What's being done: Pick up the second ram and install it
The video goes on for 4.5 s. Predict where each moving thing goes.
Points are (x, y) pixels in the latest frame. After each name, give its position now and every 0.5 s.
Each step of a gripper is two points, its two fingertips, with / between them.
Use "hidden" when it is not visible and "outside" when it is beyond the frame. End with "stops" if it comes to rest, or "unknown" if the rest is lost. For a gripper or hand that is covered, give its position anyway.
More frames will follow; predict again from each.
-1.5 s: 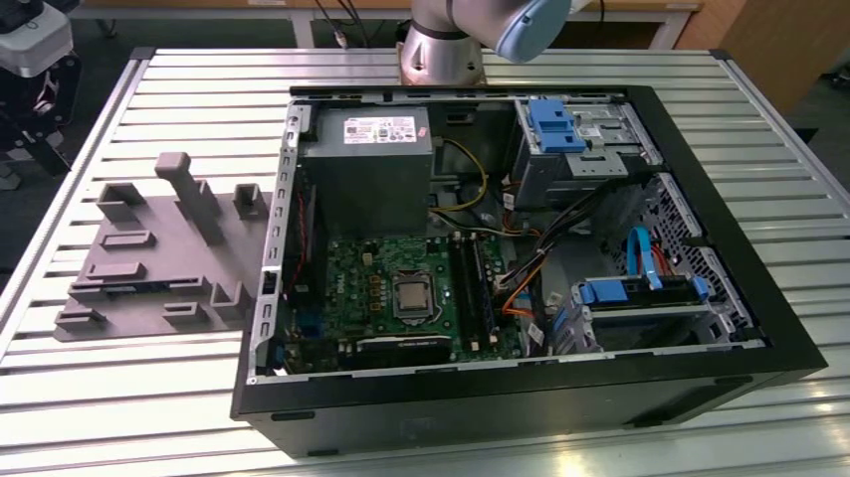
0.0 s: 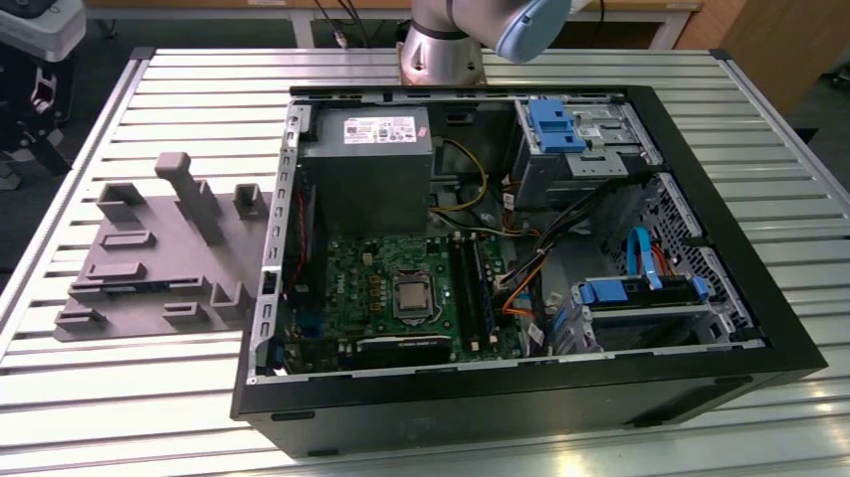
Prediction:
gripper: (62, 185)/(61, 185) (62, 185)/(61, 186) (62, 186)/(61, 186) (62, 187)/(62, 187) (63, 188)/(63, 189) (65, 192)/(65, 192) (71, 188)/(59, 204) (75, 188)/(60, 211) (79, 195)/(65, 218) (84, 201)/(70, 223)

